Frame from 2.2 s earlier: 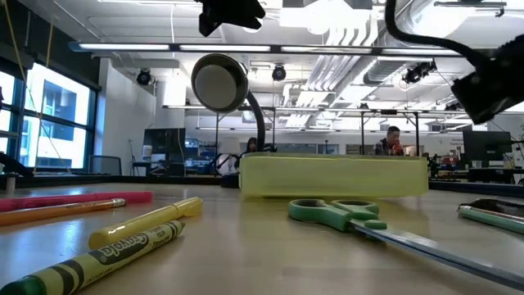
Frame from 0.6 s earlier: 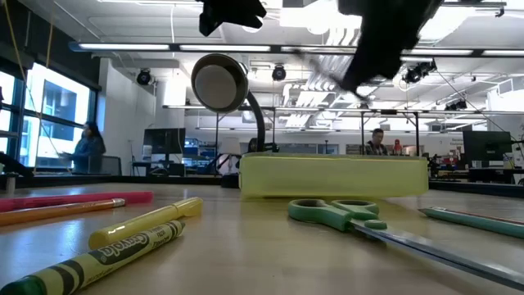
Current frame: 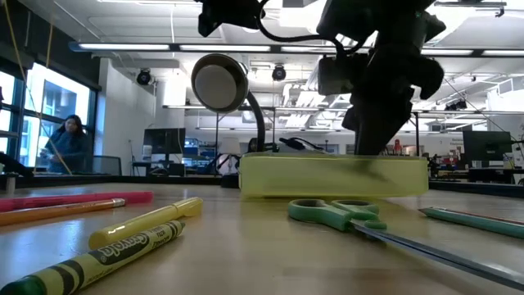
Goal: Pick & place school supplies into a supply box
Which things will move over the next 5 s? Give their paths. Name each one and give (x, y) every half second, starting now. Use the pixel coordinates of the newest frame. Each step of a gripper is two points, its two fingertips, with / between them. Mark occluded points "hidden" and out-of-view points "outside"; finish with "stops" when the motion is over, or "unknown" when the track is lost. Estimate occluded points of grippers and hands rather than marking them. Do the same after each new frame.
black pen: (334, 160) (334, 178) (334, 186) stops
pink highlighter: (74, 200) (74, 200) (74, 200) (74, 200) (74, 200) (74, 200) (74, 200) (74, 200) (74, 200) (74, 200) (116, 176)
robot's left gripper: (261, 27)/(265, 15) (261, 27)/(265, 15) (261, 27)/(265, 15) (261, 27)/(265, 15) (219, 54)/(222, 41) (134, 59)/(141, 44) (88, 94)/(93, 89) (86, 172)/(88, 173) (97, 178)/(99, 178) (96, 205)/(98, 209) (101, 219)/(105, 222)
robot's right gripper: (357, 171)/(357, 171) (354, 167)/(351, 169) (387, 69)/(383, 82) outside/(517, 149) outside (447, 151)/(440, 161) (424, 132)/(416, 145) (423, 128)/(415, 142) (426, 127)/(418, 142) stops

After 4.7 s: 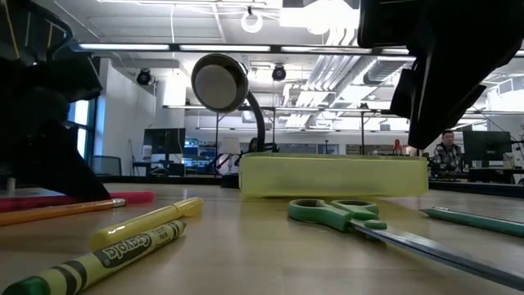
pink highlighter: (74, 200) (144, 160) (213, 121) (283, 81) (302, 121) (321, 160) (336, 192) stops
robot's left gripper: (102, 216)/(105, 220) (108, 214)/(110, 215) (169, 135)/(170, 134) (303, 81)/(305, 79) (345, 155)/(349, 153) (345, 164)/(354, 159) (317, 118)/(324, 107) (181, 129)/(186, 123) (32, 109)/(50, 103) outside outside
robot's right gripper: (427, 125)/(418, 140) (428, 125)/(419, 140) (425, 122)/(416, 137) (515, 125)/(491, 143) outside outside outside (501, 144)/(480, 153) (451, 140)/(438, 148) (440, 133)/(425, 141) (442, 134)/(425, 142)

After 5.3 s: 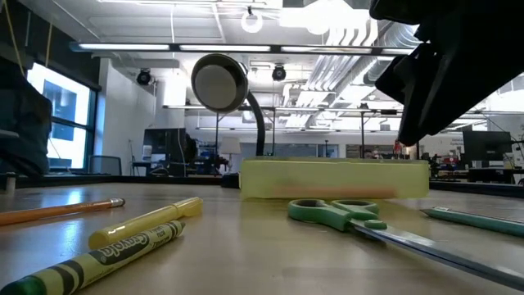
robot's left gripper: outside outside outside outside outside outside outside outside outside outside (135, 98)/(137, 98)
robot's right gripper: (426, 133)/(410, 139) (421, 132)/(406, 139) (415, 129)/(400, 136) (416, 127)/(401, 135) (415, 127)/(400, 134) (410, 125)/(395, 132) (395, 111)/(380, 119) (401, 112)/(384, 119) (402, 112)/(383, 118) (397, 106)/(379, 113) (399, 107)/(381, 114)

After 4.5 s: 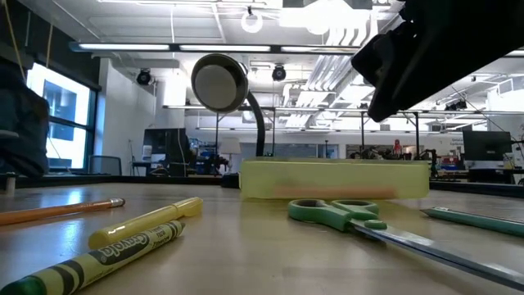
yellow highlighter: hidden hidden (264, 81) (312, 144) (320, 183) hidden hidden hidden hidden hidden hidden
robot's left gripper: outside (135, 98)/(137, 98) (313, 83)/(315, 82) (348, 164)/(351, 164) (347, 170)/(358, 167) (357, 101)/(370, 92) (321, 58)/(332, 48) (322, 43)/(333, 31) (321, 44)/(333, 33) (326, 41)/(338, 30) (327, 40)/(339, 28)
robot's right gripper: (397, 106)/(379, 113) (399, 107)/(381, 114) (455, 103)/(441, 105) outside/(519, 83) outside outside (522, 144)/(511, 153) (501, 219)/(496, 219) outside outside/(514, 183) (501, 181)/(489, 186)

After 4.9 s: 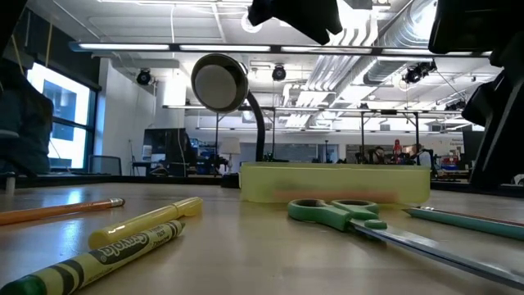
orange pencil: (483, 219) (496, 219) (508, 219) (516, 220) (515, 220) (514, 220) (508, 219) (493, 219) (493, 219) (493, 215) (493, 210)
robot's right gripper: (500, 181)/(488, 186) outside/(511, 221) outside outside outside outside outside outside outside outside outside

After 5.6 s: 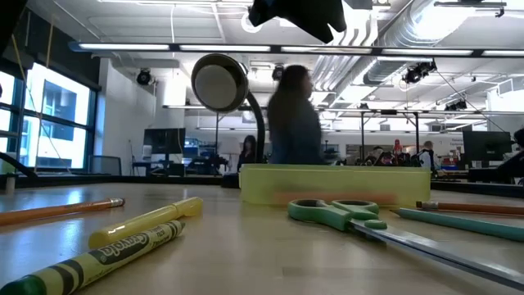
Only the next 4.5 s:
orange pencil: (493, 210) (493, 210) (493, 210) (491, 210) (480, 182) (431, 144) (361, 158) (346, 152) (337, 166) (339, 197)
robot's right gripper: outside/(509, 171) (520, 173)/(501, 177) (500, 216)/(487, 214) (488, 234)/(481, 229) outside (377, 121)/(377, 121) (312, 162)/(312, 162) (301, 155)/(301, 155) (293, 167)/(293, 167) (291, 161)/(293, 162)

